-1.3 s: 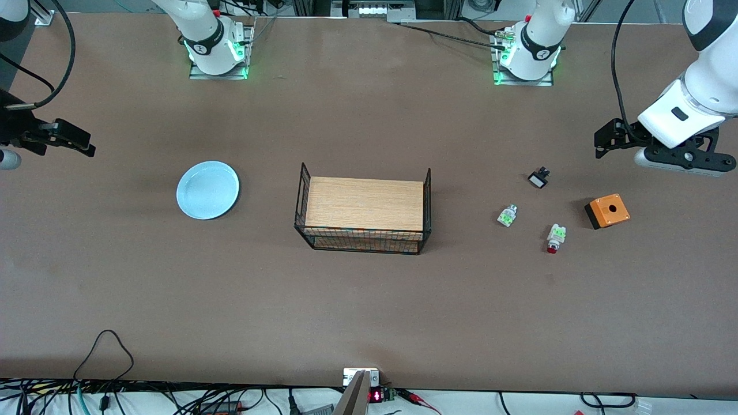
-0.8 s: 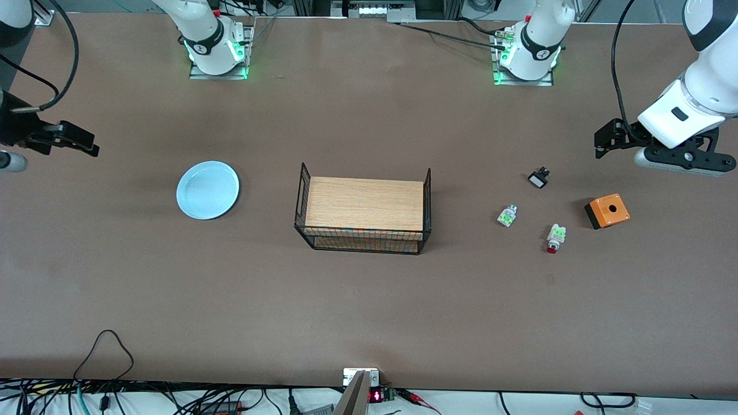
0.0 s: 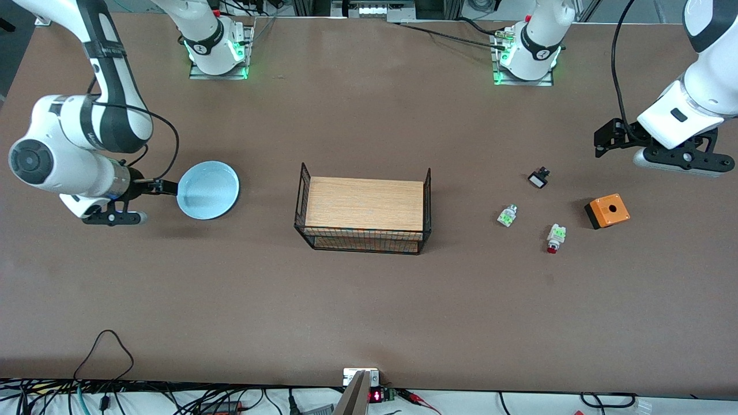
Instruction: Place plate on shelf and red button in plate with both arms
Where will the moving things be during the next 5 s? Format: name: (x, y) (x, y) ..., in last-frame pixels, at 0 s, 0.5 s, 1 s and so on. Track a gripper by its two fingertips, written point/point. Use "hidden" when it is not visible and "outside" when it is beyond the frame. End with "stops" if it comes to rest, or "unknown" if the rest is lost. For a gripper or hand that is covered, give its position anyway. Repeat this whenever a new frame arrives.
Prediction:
light blue plate: (208, 190) (208, 190) (208, 190) (208, 190) (208, 190) (207, 186) (204, 177) (222, 164) (272, 151) (323, 146) (361, 163)
robot's right gripper: (139, 192)/(173, 192) (164, 188)/(193, 188) (165, 182)/(194, 183) (165, 185)/(192, 186) (177, 187)/(186, 187) (179, 184)/(181, 184) (170, 169)/(170, 169) (173, 148)/(174, 149) (234, 121)/(235, 122) (298, 115)/(299, 116) (338, 133)/(339, 134)

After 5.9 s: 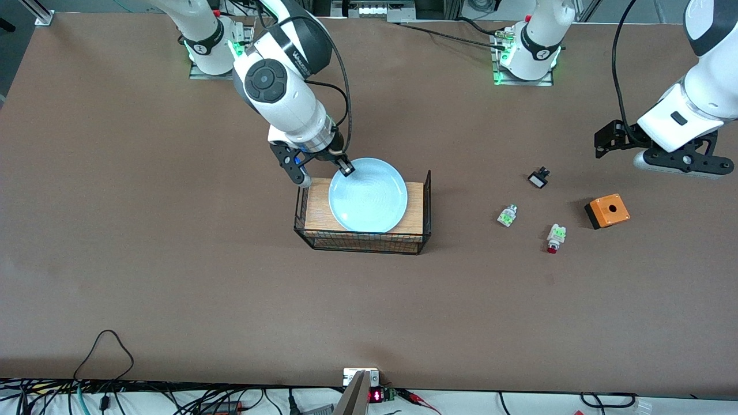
robot's left gripper: (598, 154)/(644, 161) (598, 154)/(644, 161) (598, 154)/(644, 161) (597, 154)/(643, 161) (596, 154)/(642, 161) (593, 153)/(639, 160) (594, 153)/(640, 160) (584, 160)/(626, 167) (576, 169)/(617, 176) (559, 194)/(596, 202) (547, 215)/(580, 225)
robot's right gripper: (347, 167)/(348, 167) (347, 173)/(348, 173) (340, 177)/(342, 179) (320, 169)/(334, 184) (285, 141)/(310, 167) (185, 156)/(222, 173) (89, 173)/(131, 182) (47, 171)/(90, 176) (51, 155)/(94, 158) stops

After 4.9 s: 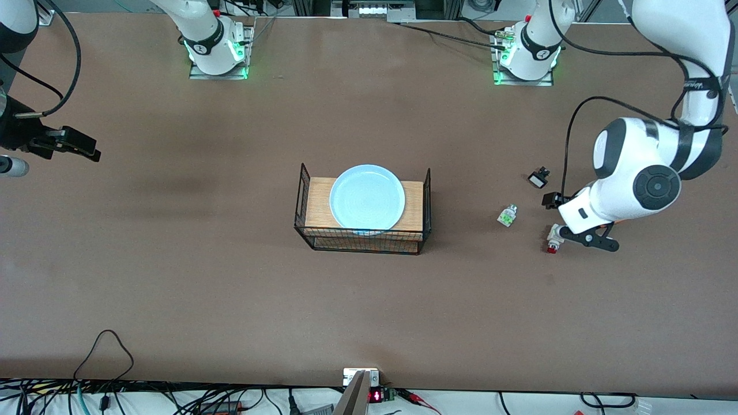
red button with white-green body: (556, 239) (556, 239) (556, 239) (558, 237) (573, 225) hidden hidden (464, 171) (399, 174) (389, 183) (379, 193)
robot's left gripper: (549, 206)/(583, 215) (548, 230)/(578, 241) (546, 232)/(565, 240) (550, 234)/(563, 239) (568, 215)/(583, 221) (557, 185)/(574, 193) (499, 164)/(516, 171) (458, 157)/(476, 163) (380, 164)/(396, 170) (369, 183)/(383, 188) (361, 183)/(388, 193)

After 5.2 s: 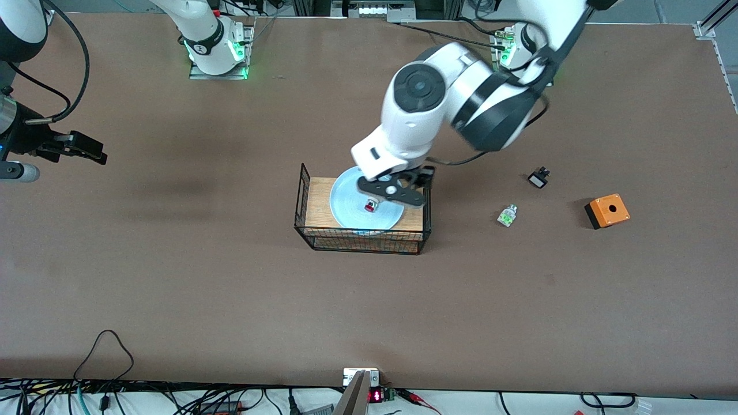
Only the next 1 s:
robot's left gripper: (375, 176)/(413, 187) (488, 169)/(535, 172) (569, 167)/(619, 174)

